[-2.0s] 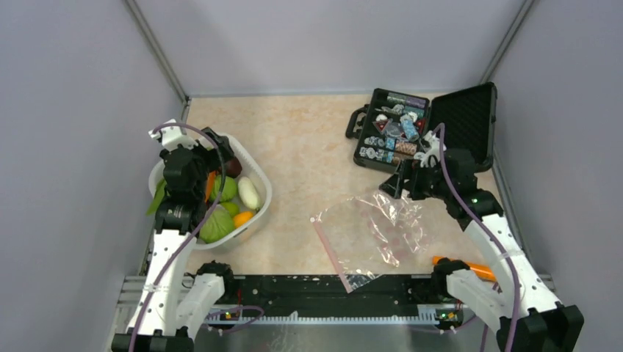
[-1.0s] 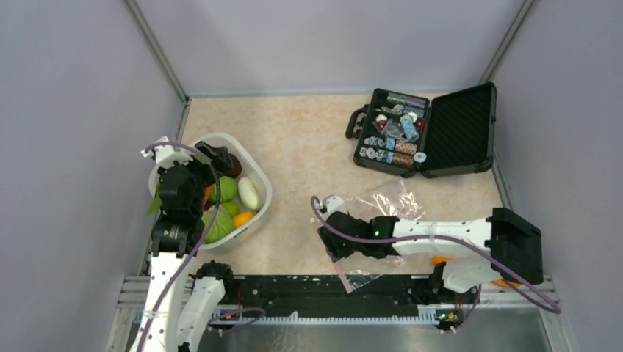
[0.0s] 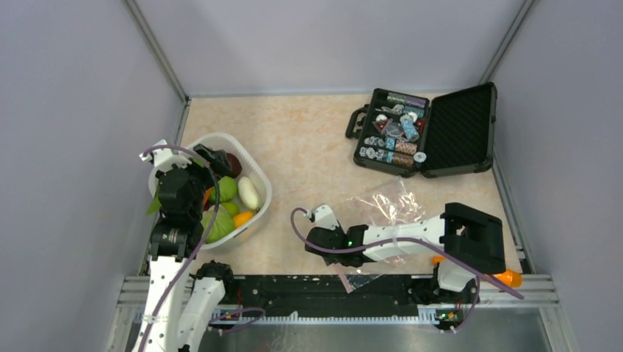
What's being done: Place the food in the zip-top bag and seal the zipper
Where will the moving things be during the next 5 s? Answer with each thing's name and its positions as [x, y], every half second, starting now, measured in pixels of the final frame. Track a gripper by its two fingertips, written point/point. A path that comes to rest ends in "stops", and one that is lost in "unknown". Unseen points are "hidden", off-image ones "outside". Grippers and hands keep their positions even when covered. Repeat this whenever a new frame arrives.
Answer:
clear zip-top bag: [371, 234] [372, 232] [371, 228] [374, 215] [376, 210] [376, 208] [375, 208] [374, 208] [373, 208] [371, 207] [368, 206]
robot's left gripper: [197, 166]/[222, 150] [198, 167]/[223, 151] [215, 165]/[240, 154] [277, 183]/[297, 189] [315, 208]/[332, 220] [326, 209]/[343, 218] [324, 202]/[342, 209] [324, 206]/[340, 212] [328, 209]/[335, 212] [336, 209]/[336, 209] [337, 206]/[337, 206]
robot's right gripper: [328, 251]/[336, 246] [332, 247]/[333, 247] [334, 235]/[334, 235] [344, 204]/[344, 204] [348, 200]/[348, 200] [345, 199]/[345, 199] [344, 198]/[344, 198] [342, 198]/[342, 198] [343, 199]/[343, 199] [346, 200]/[346, 199] [345, 197]/[352, 197]

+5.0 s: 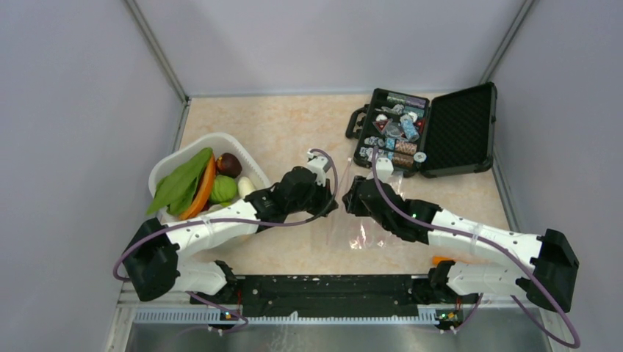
clear zip-top bag: [368, 206] [366, 203] [364, 201] [363, 198] stops
robot's left gripper: [337, 205]/[337, 205] [336, 201]/[336, 201] [318, 194]/[318, 194] [311, 192]/[315, 192] [296, 179]/[320, 181] [240, 169]/[267, 161] [214, 178]/[240, 165] [218, 171]/[239, 156] [218, 169]/[236, 155] [219, 168]/[234, 157] [225, 162]/[227, 161]
robot's right gripper: [345, 197]/[351, 197] [345, 196]/[349, 196] [350, 191]/[350, 191] [355, 186]/[355, 186] [350, 187]/[350, 187] [344, 183]/[344, 183] [340, 185]/[340, 185] stops

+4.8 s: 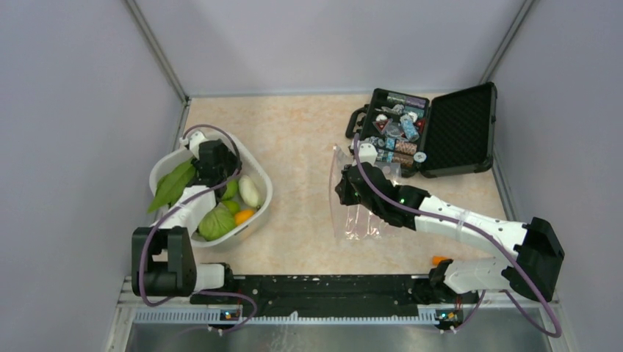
white basket of vegetables: [210, 189] [210, 188] [209, 188] [209, 185] [214, 184] [214, 183] [214, 181] [214, 179] stops
robot's left gripper: [220, 168]/[234, 157] [216, 168]/[234, 154] [217, 167]/[234, 153] [218, 164]/[232, 152] [229, 159]/[248, 148] [220, 158]/[240, 146] [221, 161]/[238, 148] [225, 156]/[233, 150] [228, 158]/[235, 153] [222, 164]/[240, 152] [219, 156]/[236, 143]

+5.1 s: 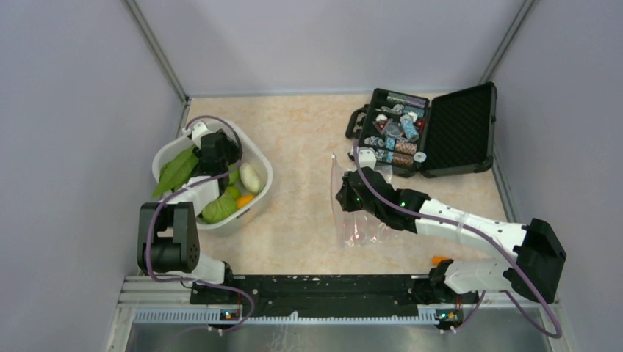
clear zip-top bag: [364, 202] [364, 202] [365, 202] [367, 201] [367, 201] [367, 201] [367, 201] [367, 201] [370, 197] [371, 193] [371, 190]
dark red round fruit: [230, 151] hidden hidden [275, 150] [276, 150] [276, 150] [276, 150] [277, 151] [278, 148] [293, 154] [323, 179]
white basket of vegetables: [212, 175] [211, 173] [230, 173] [257, 175] [265, 175] stops
robot's left gripper: [220, 155]/[234, 145] [237, 153]/[240, 151] [295, 177]/[300, 178] [272, 160]/[293, 160] [261, 131]/[284, 136] [270, 132]/[286, 146] [270, 137]/[285, 153] [273, 144]/[283, 154] [267, 136]/[281, 147] [283, 137]/[296, 148] [319, 171]/[327, 184]
robot's right gripper: [338, 195]/[338, 195] [338, 195]/[338, 195] [338, 195]/[338, 195] [342, 193]/[342, 193] [342, 193]/[342, 193] [342, 193]/[342, 193] [342, 193]/[342, 193] [342, 193]/[342, 193] [345, 192]/[345, 192] [345, 183]/[345, 183] [340, 177]/[340, 177]

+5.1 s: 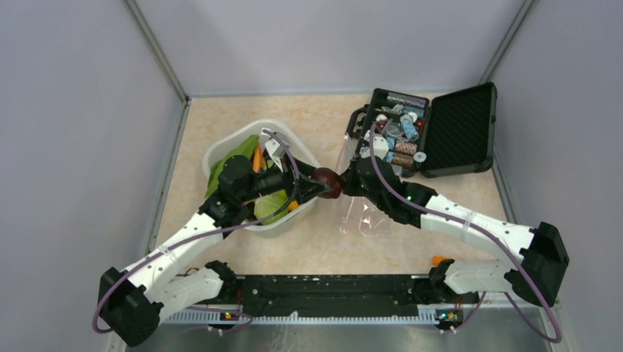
clear zip-top bag: [371, 190] [371, 190] [371, 191] [372, 192] [372, 199] [375, 212] [375, 215] [376, 207] [376, 204] stops
dark red round fruit: [327, 183] [329, 183] [329, 183] [329, 184] [327, 178] [339, 179] [337, 193] [338, 191] [335, 190] [339, 195] [345, 202]
robot's left gripper: [321, 172]/[329, 185] [323, 174]/[336, 187] [320, 175]/[336, 188] [322, 175]/[339, 188] [318, 167]/[336, 178] [333, 171]/[350, 180] [335, 183]/[350, 195] [331, 181]/[347, 190] [329, 179]/[346, 190] [331, 185]/[347, 195] [340, 191]/[354, 201]
robot's right gripper: [340, 176]/[340, 176] [342, 178]/[342, 178] [344, 179]/[344, 179] [343, 177]/[343, 177] [340, 184]/[340, 184] [351, 186]/[351, 186] [349, 184]/[349, 184] [350, 181]/[350, 181] [348, 188]/[348, 188] [353, 185]/[353, 185] [358, 189]/[358, 189]

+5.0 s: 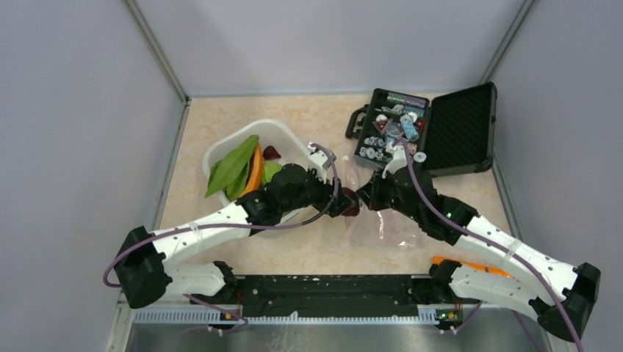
dark red round fruit: [346, 202] [337, 199] [337, 193] [341, 197] [342, 200] [340, 195] [339, 198] [338, 196] [342, 193] [357, 206] [367, 214]
robot's left gripper: [339, 192]/[354, 202] [327, 189]/[344, 198] [331, 182]/[349, 191] [334, 185]/[351, 193] [327, 193]/[344, 201] [332, 186]/[349, 195] [336, 191]/[352, 199] [328, 189]/[345, 196] [338, 185]/[353, 194] [341, 189]/[359, 201] [328, 181]/[349, 196]

